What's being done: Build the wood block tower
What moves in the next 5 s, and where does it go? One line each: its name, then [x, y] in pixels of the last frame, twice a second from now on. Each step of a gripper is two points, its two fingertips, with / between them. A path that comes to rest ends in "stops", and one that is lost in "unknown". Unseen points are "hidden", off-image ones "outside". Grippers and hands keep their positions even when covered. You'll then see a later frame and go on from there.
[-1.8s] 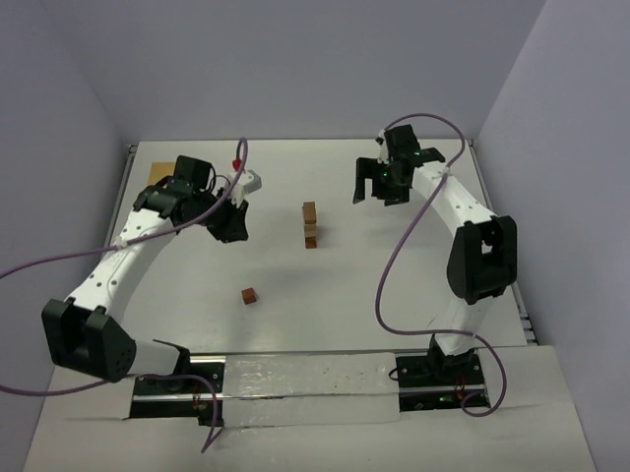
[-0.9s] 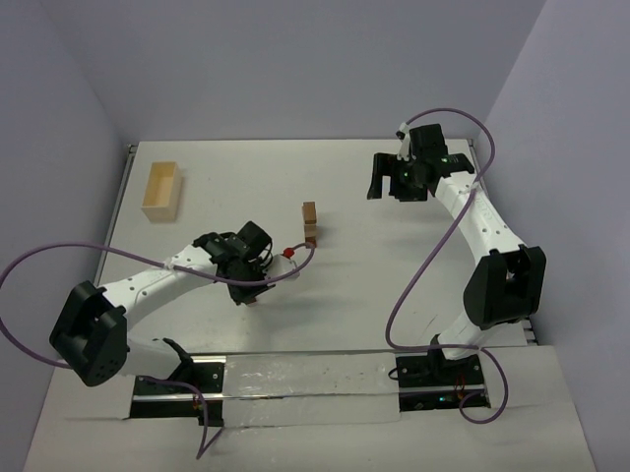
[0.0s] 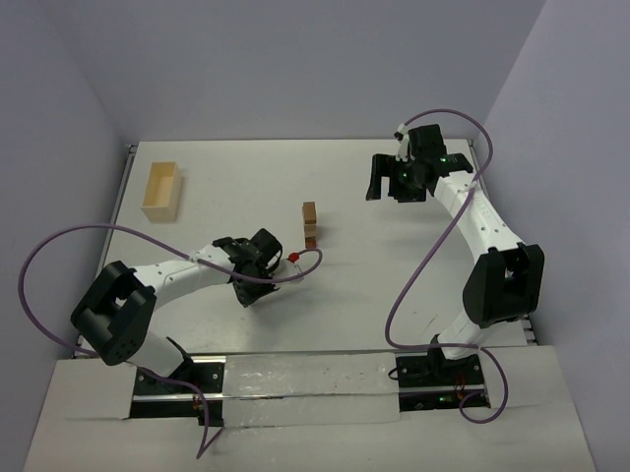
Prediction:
reddish-brown triangular wood block: hidden [248, 297] [247, 294] hidden [250, 294] [258, 295] [266, 297] stops
robot's left gripper: [251, 302]/[251, 303] [255, 297]/[255, 297] [257, 275]/[270, 303] [236, 292]/[247, 314] [243, 289]/[250, 302] [249, 288]/[249, 288] [269, 228]/[270, 229] [259, 280]/[276, 290] [266, 295]/[281, 302] [264, 299]/[274, 305] [261, 298]/[268, 303]
robot's right gripper: [367, 198]/[397, 200] [366, 200]/[395, 201] [364, 201]/[392, 201] [363, 201]/[391, 201] [363, 201]/[391, 201] [365, 207]/[393, 204] [342, 216]/[367, 195] [365, 202]/[395, 195] stops

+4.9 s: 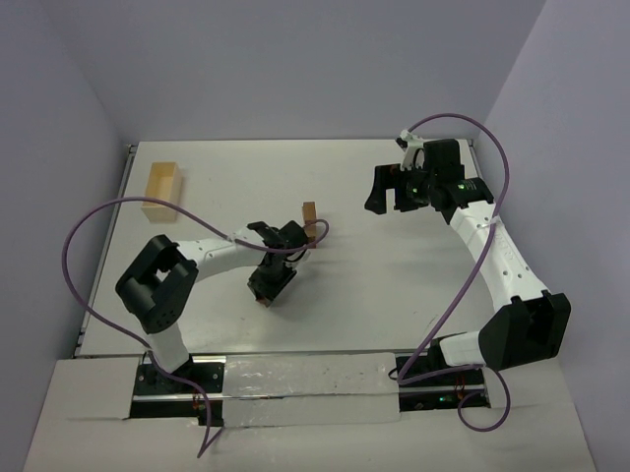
reddish-brown triangular wood block: [265, 298] hidden hidden [264, 270] [264, 270] [264, 270] [265, 269] [266, 274] [266, 280] stops
robot's left gripper: [261, 299]/[268, 304] [271, 292]/[271, 292] [262, 278]/[279, 290] [250, 234]/[262, 251] [261, 248]/[264, 263] [264, 255]/[265, 268] [265, 261]/[266, 264] [265, 263]/[266, 266] [253, 245]/[263, 265] [255, 274]/[275, 286] [254, 279]/[273, 287]

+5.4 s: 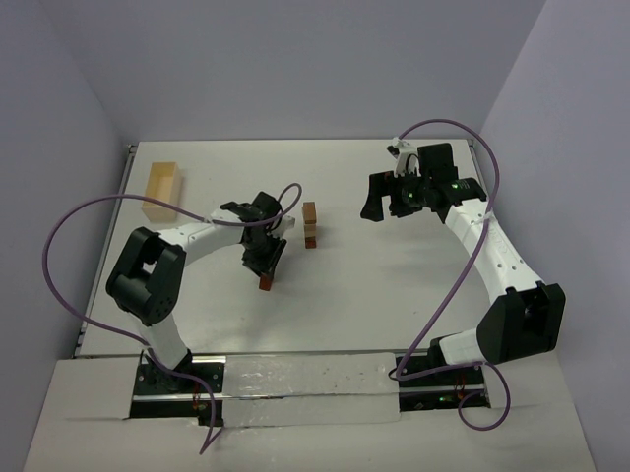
reddish-brown triangular wood block: [266, 281] [272, 266] [279, 252] [280, 251] [281, 251] [282, 247] [282, 242] [288, 232] [307, 204] [329, 190] [321, 195]
robot's left gripper: [263, 276]/[271, 279] [261, 248]/[268, 251] [277, 241]/[277, 249] [279, 247]/[278, 255] [280, 246]/[278, 254] [282, 241]/[280, 248] [282, 235]/[280, 242] [281, 227]/[280, 246] [225, 195]/[249, 190] [201, 209]/[230, 201] [199, 211]/[228, 203]
robot's right gripper: [361, 214]/[388, 208] [356, 217]/[379, 209] [323, 243]/[328, 224] [296, 240]/[302, 223] [288, 245]/[291, 228] [286, 243]/[285, 225] [286, 242]/[284, 232] [285, 238]/[285, 233] [309, 190]/[319, 189] [326, 183]/[338, 185] [313, 191]/[325, 191]

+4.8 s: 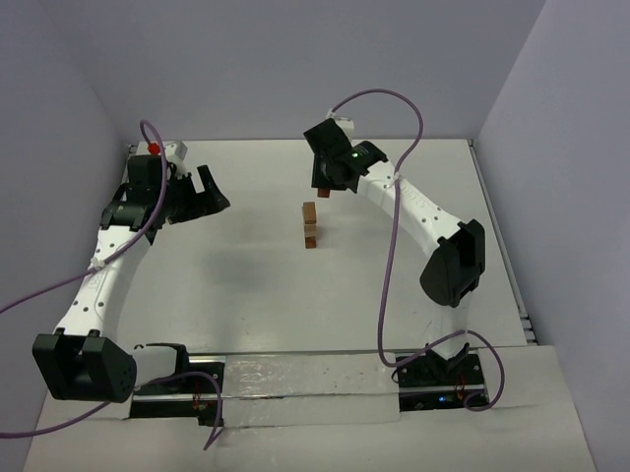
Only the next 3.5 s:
reddish-brown triangular wood block: [324, 190] [316, 203] [314, 206] [311, 210] stops
robot's right gripper: [319, 183]/[331, 184] [311, 196]/[323, 196] [309, 199]/[321, 198] [306, 206]/[318, 205] [304, 206]/[315, 206] [302, 207]/[316, 206] [293, 208]/[324, 205] [305, 183]/[342, 179]

